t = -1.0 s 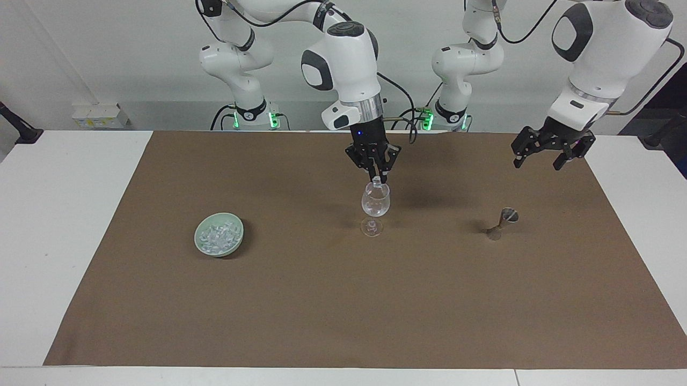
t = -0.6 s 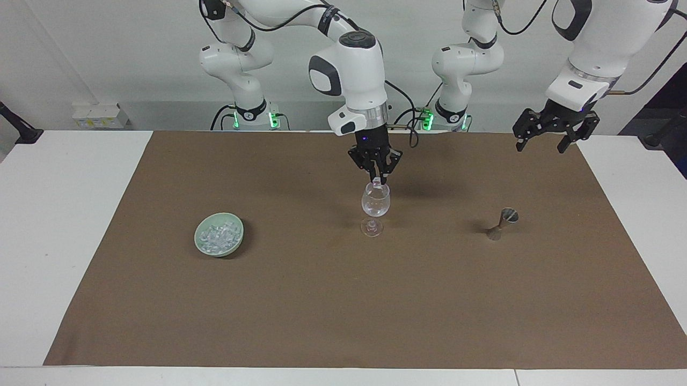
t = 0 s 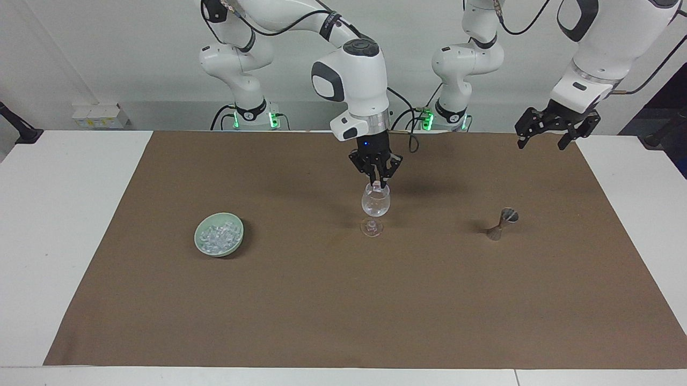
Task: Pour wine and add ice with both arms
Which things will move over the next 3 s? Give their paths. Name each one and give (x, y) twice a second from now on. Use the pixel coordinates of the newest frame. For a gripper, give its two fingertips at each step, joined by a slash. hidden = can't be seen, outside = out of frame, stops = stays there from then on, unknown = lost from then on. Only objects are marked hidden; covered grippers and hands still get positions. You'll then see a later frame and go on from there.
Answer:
clear ice cube: (377, 186) (378, 202) stops
robot's right gripper: (375, 185)/(383, 186) (373, 185)/(384, 187) (366, 175)/(378, 177) (306, 151)/(330, 156) (253, 143)/(290, 151) (223, 142)/(259, 152) (192, 139)/(229, 146)

